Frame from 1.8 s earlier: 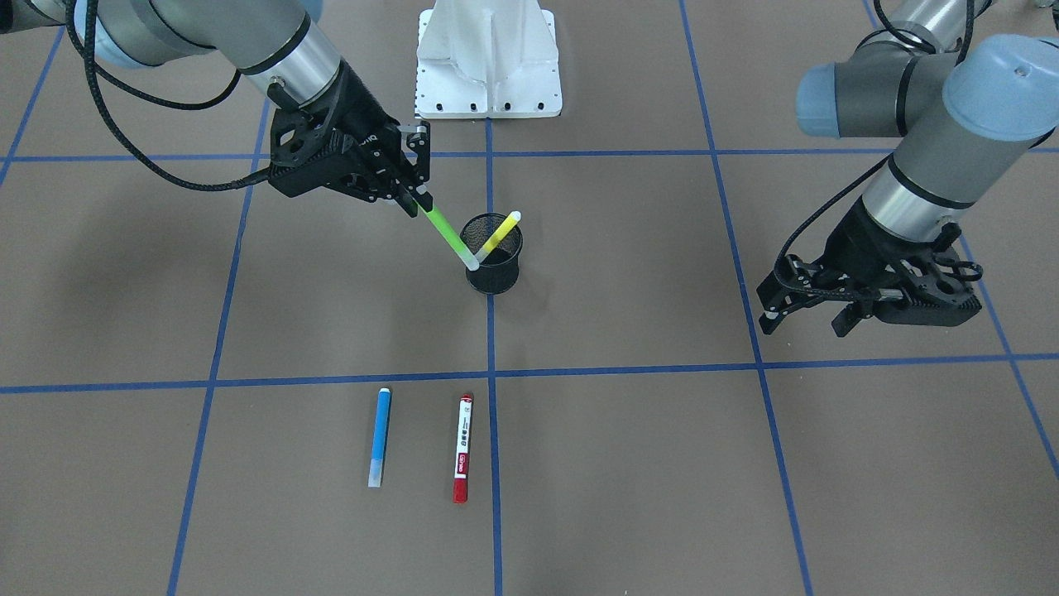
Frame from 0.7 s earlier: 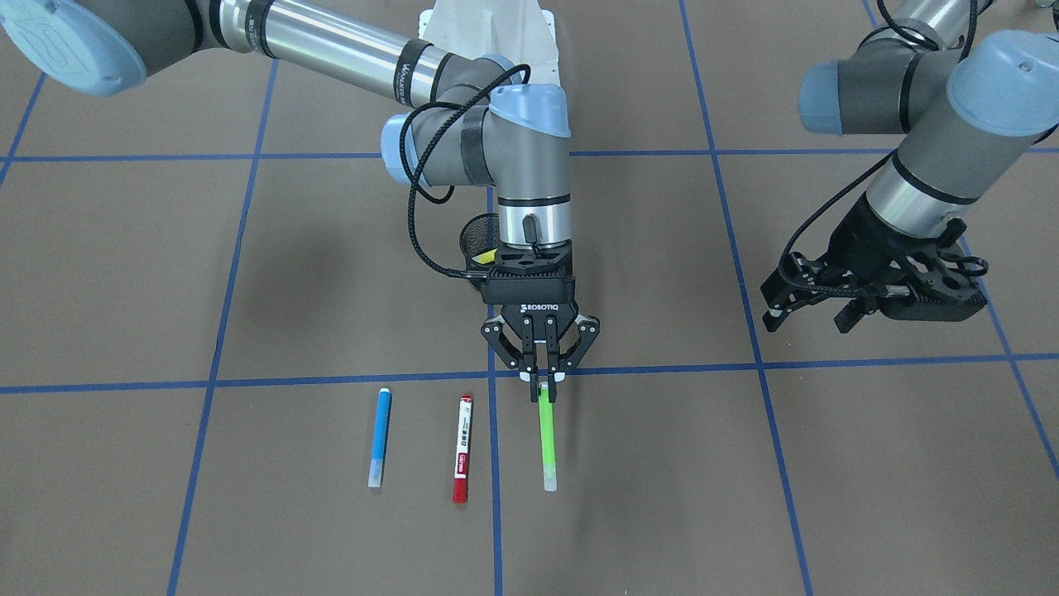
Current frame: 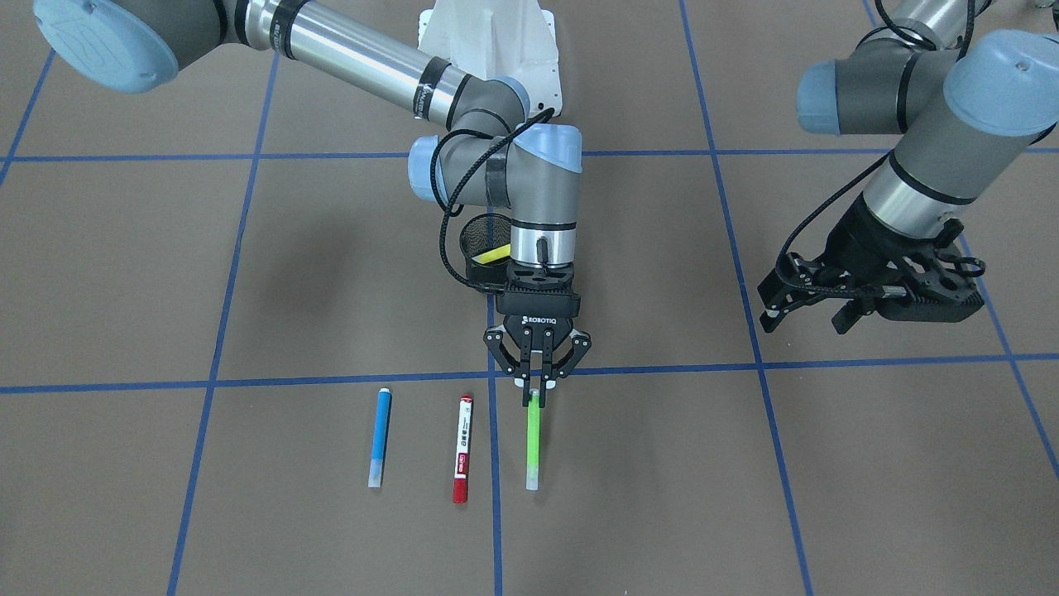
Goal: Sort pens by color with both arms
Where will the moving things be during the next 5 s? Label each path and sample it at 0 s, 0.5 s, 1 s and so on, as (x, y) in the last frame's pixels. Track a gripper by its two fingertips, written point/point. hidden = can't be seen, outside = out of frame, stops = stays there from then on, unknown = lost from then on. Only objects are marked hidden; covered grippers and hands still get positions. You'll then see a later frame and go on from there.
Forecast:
robot's left gripper: (833, 329)/(766, 327) (832, 329)/(765, 327) (832, 330)/(765, 327) (829, 330)/(763, 329) (752, 302)/(693, 310) (639, 250)/(582, 260) (594, 208)/(539, 221) (555, 227)/(507, 252) (528, 245)/(488, 270) (521, 250)/(488, 271) (513, 241)/(488, 257)
robot's right gripper: (539, 406)/(528, 405) (533, 413)/(522, 412) (534, 413)/(521, 412) (530, 379)/(488, 381) (475, 335)/(408, 346) (336, 321)/(271, 332) (259, 320)/(195, 329) (243, 319)/(179, 327) stops

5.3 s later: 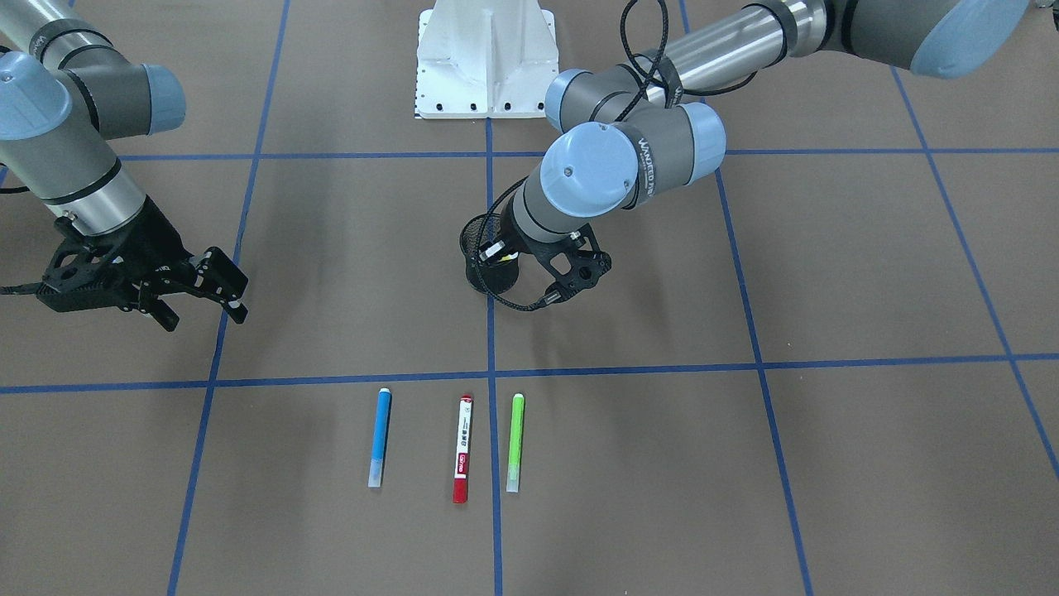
yellow highlighter pen: (500, 258) (500, 255) (499, 251) (495, 240) (531, 296) (568, 352) (605, 408) (603, 434) (601, 460) (596, 463) (590, 460)
robot's left gripper: (509, 244)/(497, 252) (511, 245)/(498, 254) (512, 247)/(502, 254) (509, 239)/(500, 244) (548, 255)/(538, 260) (605, 344)/(594, 349) (612, 380)/(600, 384) (610, 420)/(599, 423) (607, 433)/(596, 435) (613, 427)/(584, 434) (612, 399)/(547, 405)

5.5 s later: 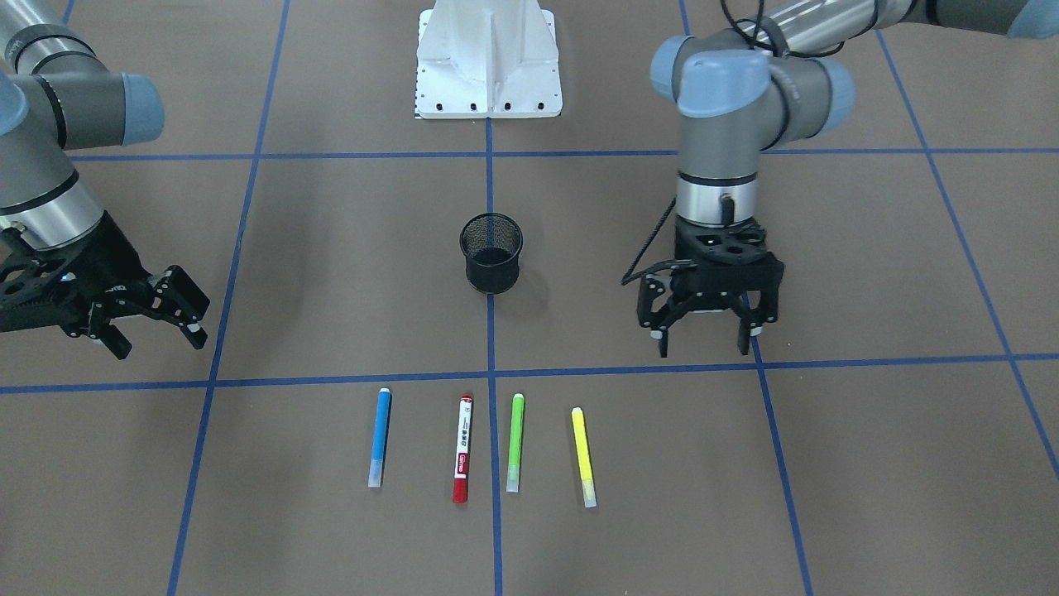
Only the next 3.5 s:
robot's left gripper: (735, 354)/(662, 356) (913, 309)/(839, 302) (1001, 261)/(936, 254) (1036, 240)/(973, 230) stops
robot's right gripper: (202, 345)/(131, 355) (71, 368)/outside outside outside outside outside outside outside

